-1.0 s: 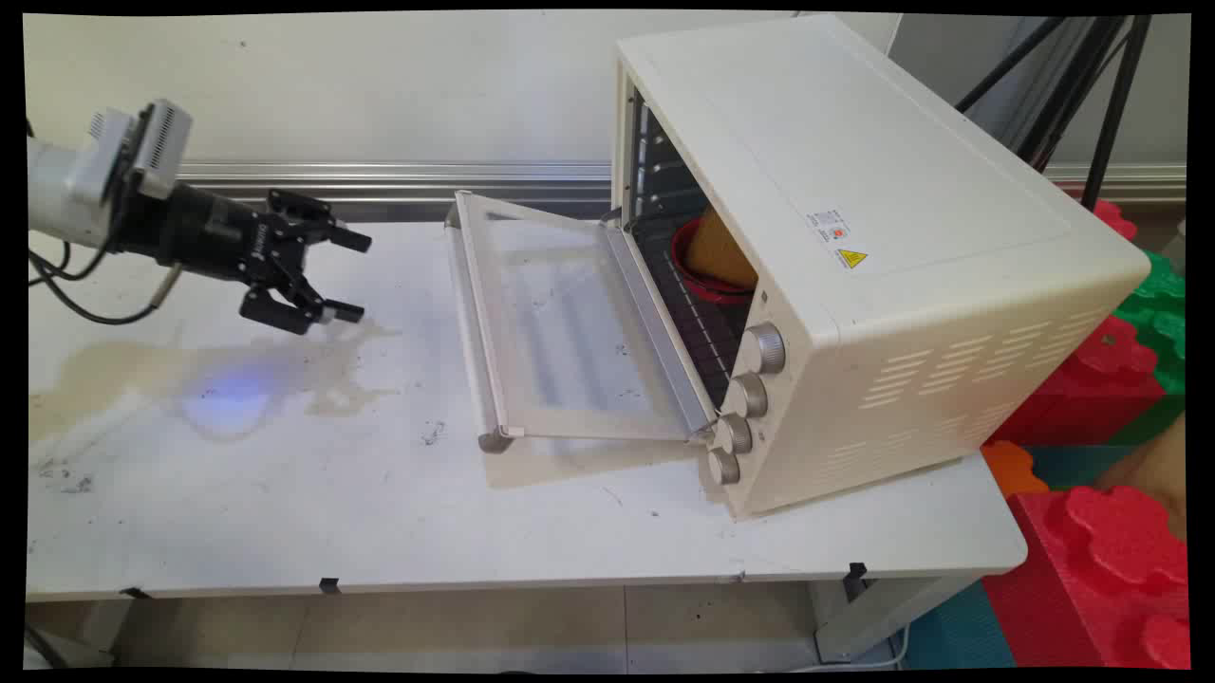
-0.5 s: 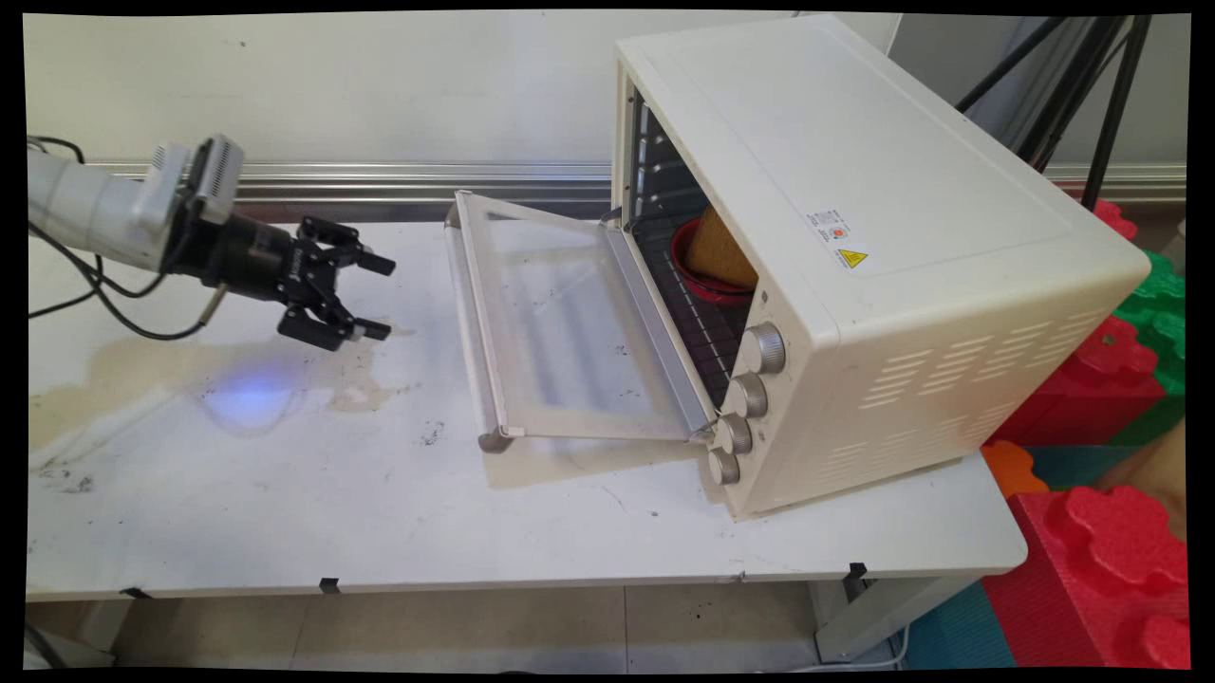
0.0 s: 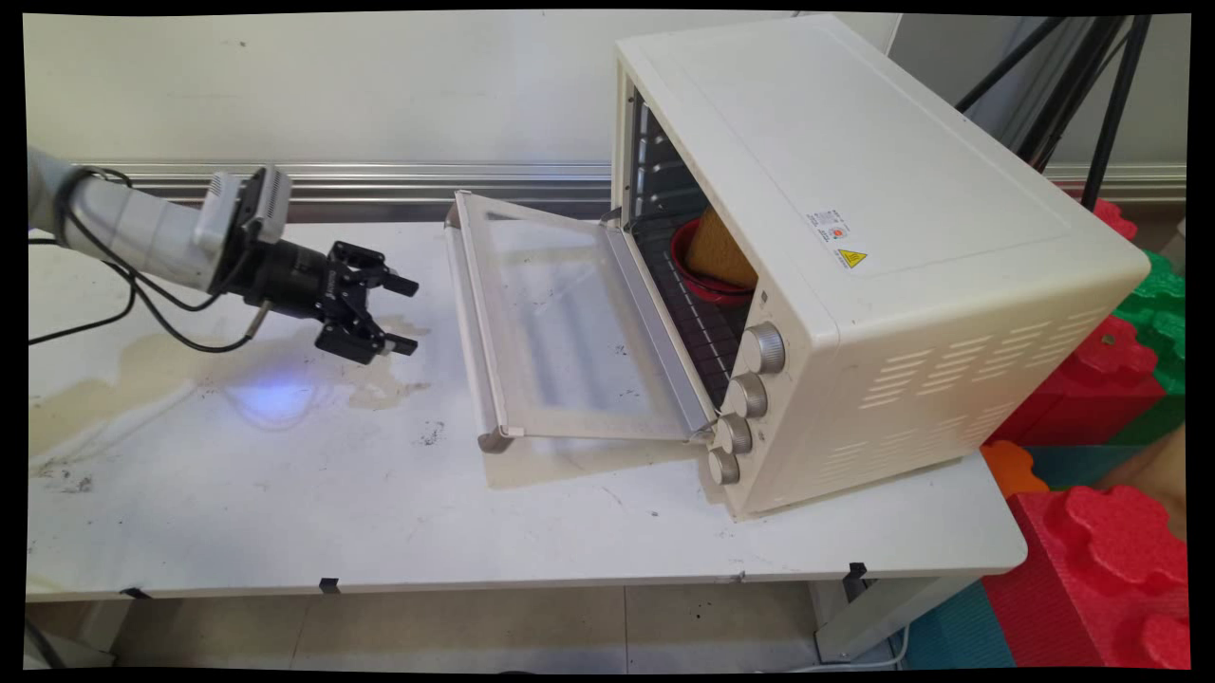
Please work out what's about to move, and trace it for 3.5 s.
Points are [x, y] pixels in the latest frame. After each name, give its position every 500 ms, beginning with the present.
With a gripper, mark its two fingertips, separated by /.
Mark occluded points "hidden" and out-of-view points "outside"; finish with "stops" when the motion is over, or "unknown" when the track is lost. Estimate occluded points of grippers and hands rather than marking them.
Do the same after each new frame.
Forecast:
glass oven door with handle: [562, 319] [562, 319] [562, 319] [562, 319] [565, 314] [572, 304] [585, 290] [601, 277]
black robot gripper: [416, 290]/[416, 349] [432, 302]/[433, 346] [451, 318]/[449, 335] [465, 323]/[463, 332] [471, 308]/[469, 318] [489, 287]/[487, 297] [511, 260]/[509, 269] [538, 236]/[537, 246]

